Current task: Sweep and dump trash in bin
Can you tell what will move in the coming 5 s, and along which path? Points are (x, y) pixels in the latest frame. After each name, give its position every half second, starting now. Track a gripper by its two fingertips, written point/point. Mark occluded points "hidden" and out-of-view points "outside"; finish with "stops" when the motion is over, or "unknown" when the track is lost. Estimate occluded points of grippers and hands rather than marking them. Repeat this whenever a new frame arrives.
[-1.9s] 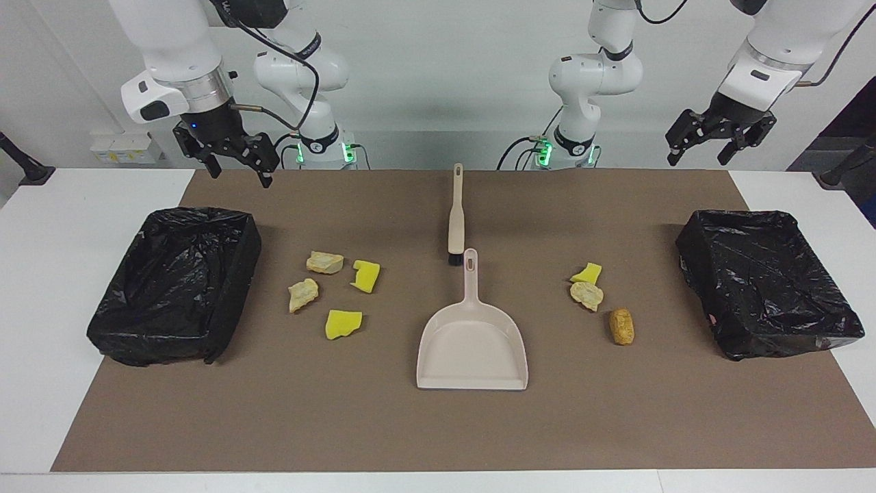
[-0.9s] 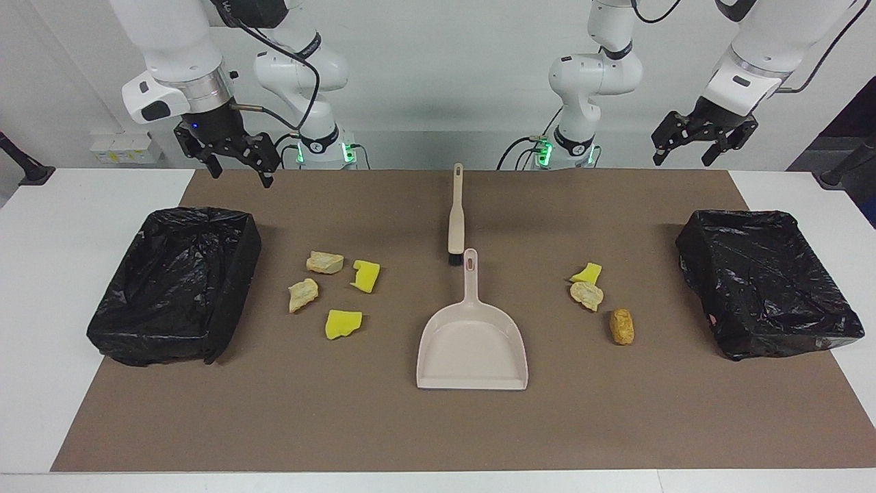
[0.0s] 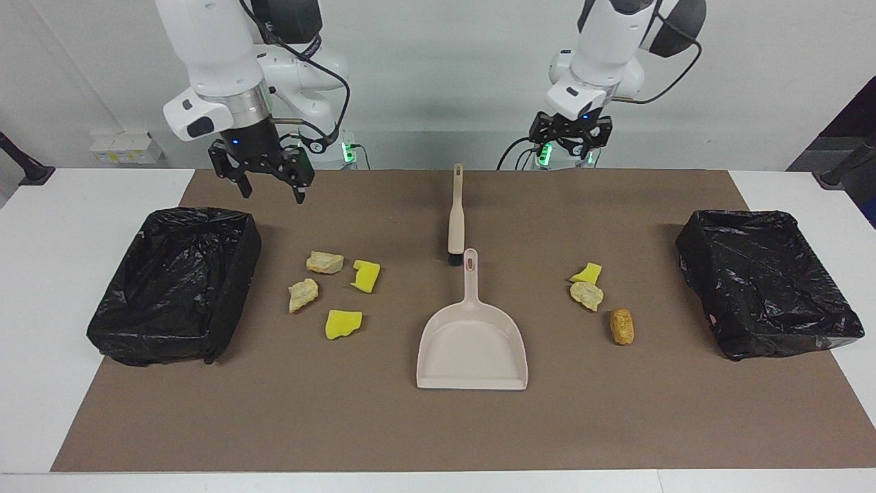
pale pink dustpan: (472, 341) (472, 341) (472, 341) (472, 341) (472, 341) (472, 341) (474, 343) (462, 340) (458, 319) (455, 298) (457, 294)
beige hand brush: (456, 222) (456, 222) hidden hidden hidden hidden hidden (460, 222) (476, 223) (495, 224) (552, 228)
robot's left gripper: (539, 155)/(579, 157) (467, 165)/(502, 168) (452, 188)/(485, 188) (453, 191)/(485, 191) (457, 193)/(477, 193) (456, 192)/(477, 192) (452, 189)/(475, 189) (455, 188)/(470, 188) (461, 190)/(470, 190) (487, 185)/(496, 185) (561, 179)/(571, 179)
robot's right gripper: (250, 195)/(299, 201) (342, 254)/(389, 257) (422, 279)/(465, 281) (453, 284)/(493, 284) (449, 292)/(484, 293) (459, 293)/(478, 293) (461, 293)/(474, 292) (429, 293)/(441, 288) (413, 288)/(421, 278) (408, 285)/(411, 273) (413, 281)/(415, 270)

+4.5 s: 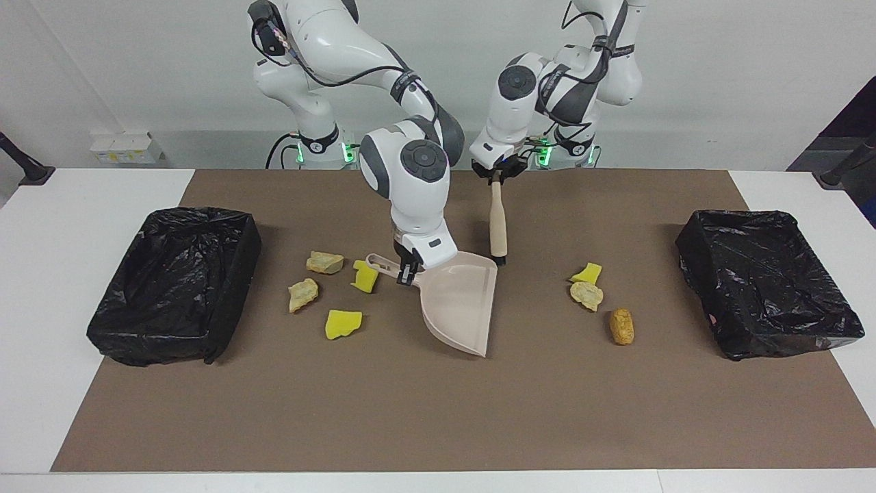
pale pink dustpan: (454, 297) (457, 293) (463, 295) (470, 296) (475, 295) (478, 294) stops
beige hand brush: (498, 223) (555, 228) (628, 258) (640, 284) (584, 282) (540, 272) (544, 254) (575, 241) (552, 246) (523, 257) (516, 255)
yellow sponge piece: (587, 274) (587, 274) (587, 274) (587, 274) (571, 269) (556, 265) (554, 264) (554, 264) (538, 270) (510, 280) (498, 281)
pale bread piece: (586, 296) (586, 296) (586, 296) (586, 296) (555, 292) (511, 286) (490, 280) (490, 279) (491, 278) (480, 283) (472, 286)
golden brown bread piece: (621, 326) (621, 326) (621, 326) (612, 327) (571, 324) (524, 322) (505, 322) stops
robot's left gripper: (490, 183)/(499, 183) (566, 182)/(577, 181) (649, 225)/(659, 223) (615, 250)/(625, 249) (552, 239)/(561, 240) (507, 231)/(516, 233) (537, 208)/(545, 209) (551, 197)/(558, 193) (525, 210)/(533, 207) (499, 220)/(508, 220) (491, 218)/(500, 218)
robot's right gripper: (407, 284)/(411, 273) (413, 281)/(415, 270) (421, 292)/(421, 281) (427, 294)/(426, 283) (427, 294)/(427, 283) (433, 293)/(432, 282) stops

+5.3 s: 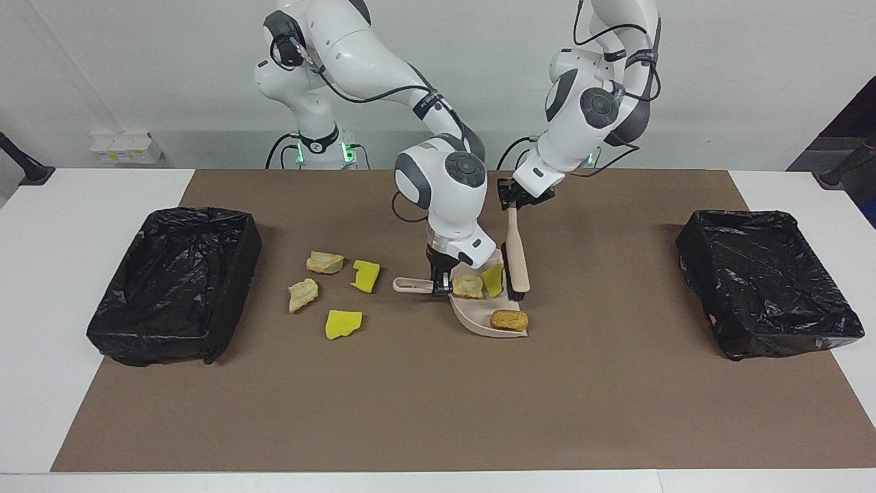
pale pink dustpan: (483, 293) (483, 293) (463, 294) (385, 269) (274, 250) (188, 239) (156, 248) (150, 256) (138, 253) (119, 246) (183, 262)
beige hand brush: (515, 252) (549, 230) (537, 215) (510, 224) (501, 226) stops
yellow sponge piece: (493, 279) (491, 279) (475, 282) (406, 256) (299, 240) (215, 230) (187, 240) (205, 259) (221, 267) (222, 266) hidden
pale bread piece: (467, 286) (467, 286) (448, 288) (374, 261) (266, 245) (182, 233) (154, 239) (179, 257) (200, 270) (197, 272) hidden
golden brown bread piece: (509, 320) (509, 320) (490, 324) (410, 301) (289, 286) (194, 274) (159, 282) (177, 296) (193, 301) (187, 301) hidden
robot's left gripper: (507, 207)/(517, 208) (536, 185)/(546, 185) (519, 174)/(529, 173) (494, 188)/(503, 187) (490, 191)/(499, 190) (486, 192)/(495, 192) (484, 193)/(497, 192) (496, 201)/(527, 197) (569, 214)/(603, 210) (636, 204)/(674, 203) (657, 210)/(698, 209)
robot's right gripper: (436, 295)/(434, 284) (435, 296)/(434, 285) (412, 295)/(411, 284) (326, 264)/(328, 252) (208, 251)/(214, 239) (110, 226)/(118, 216) (87, 230)/(95, 219) (99, 233)/(107, 222) (72, 223)/(80, 212) (52, 206)/(61, 195) (117, 229)/(127, 218)

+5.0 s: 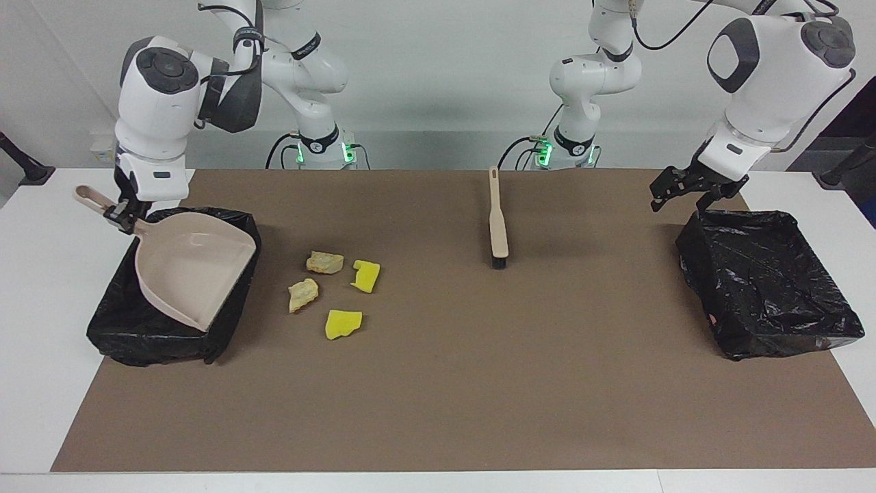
pale pink dustpan: (188, 263) (299, 290) (384, 318) (442, 339) (491, 337) (516, 330) stops
robot's left gripper: (657, 208)/(699, 207) (665, 174)/(709, 174) (667, 173)/(711, 172) (669, 173)/(713, 172) (667, 166)/(711, 165) (672, 160)/(715, 159) stops
robot's right gripper: (123, 231)/(133, 220) (243, 249)/(255, 241) (347, 266)/(360, 261) (430, 283)/(444, 283) (483, 286)/(497, 286) (505, 279)/(518, 279) (508, 281)/(522, 280) (507, 279)/(528, 278) (505, 251)/(537, 249) (488, 186)/(521, 186) (477, 170)/(505, 170)

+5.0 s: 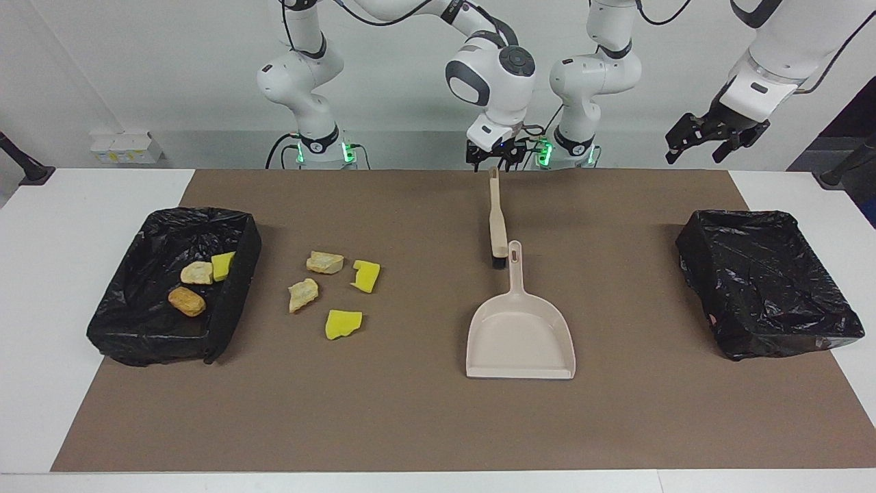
beige hand brush: (498, 225) (498, 225) (498, 225) (499, 225) (495, 225) (462, 216) (389, 207) (339, 226) (308, 236) (307, 256) (338, 282)
pale bread piece with crust: (324, 262) (324, 262) (324, 262) (324, 262) (324, 262) (324, 262) (324, 262) (324, 262) (324, 262) (332, 267) (359, 280)
yellow sponge piece: (365, 275) (365, 275) (365, 275) (365, 275) (365, 275) (365, 275) (365, 275) (365, 275) (365, 275) (366, 276) (382, 286)
pale bread piece: (302, 293) (302, 293) (302, 293) (302, 293) (302, 293) (302, 293) (302, 293) (302, 293) (302, 293) (314, 303) (346, 323)
yellow sponge piece: (342, 323) (342, 323) (342, 323) (342, 323) (342, 323) (342, 323) (342, 323) (342, 323) (342, 323) (346, 325) (371, 334)
robot's left gripper: (672, 160)/(715, 159) (672, 160)/(715, 159) (672, 160)/(715, 159) (672, 160)/(715, 159) (646, 172)/(691, 174) (627, 214)/(673, 218) (546, 239)/(588, 247) (495, 258)/(532, 267) (492, 259)/(529, 266) (506, 261)/(519, 264) (527, 261)/(541, 263)
robot's right gripper: (477, 171)/(506, 171) (479, 179)/(504, 178) (478, 190)/(501, 189) (485, 192)/(502, 191) (492, 193)/(501, 193) (468, 179)/(477, 180) (399, 162)/(408, 164) (351, 184)/(360, 187) (311, 196)/(320, 199) (320, 214)/(329, 217) (347, 243)/(357, 245)

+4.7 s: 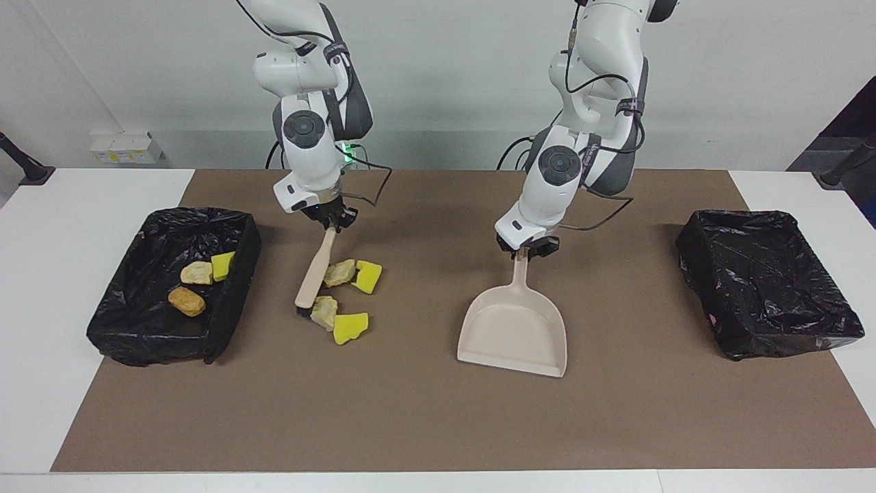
pale pink dustpan: (515, 326) (532, 327) (536, 289) (516, 279) (508, 279) (511, 280) stops
beige hand brush: (316, 271) (358, 293) (389, 286) (394, 287) (428, 277) (472, 254) (488, 239) (459, 262) (381, 321) (354, 342) (408, 320)
pale bread piece with crust: (339, 273) (378, 287) (412, 286) (415, 285) (439, 277) hidden (479, 259) (475, 265) stops
yellow sponge piece: (367, 277) (397, 296) (431, 297) (434, 296) (453, 289) hidden (466, 274) (447, 286) stops
pale bread piece: (324, 312) (367, 334) (397, 341) (397, 341) (401, 340) (401, 340) (401, 340) (401, 340) (401, 340) (404, 338) (434, 319)
yellow sponge piece: (349, 327) (393, 340) (422, 349) (422, 350) (427, 356) (427, 356) (427, 356) (427, 356) (427, 356) (428, 355) (443, 349)
robot's left gripper: (514, 258)/(527, 260) (556, 259)/(569, 265) (592, 239)/(601, 249) (573, 243)/(581, 254) (568, 247)/(574, 257) stops
robot's right gripper: (329, 228)/(338, 231) (367, 248)/(377, 250) (395, 244)/(405, 245) (394, 245)/(403, 246) (419, 237)/(429, 236) (459, 219)/(469, 217) (471, 199)/(481, 196) (448, 219)/(459, 217) (366, 274)/(377, 272) (336, 292)/(347, 290) (391, 275)/(400, 272)

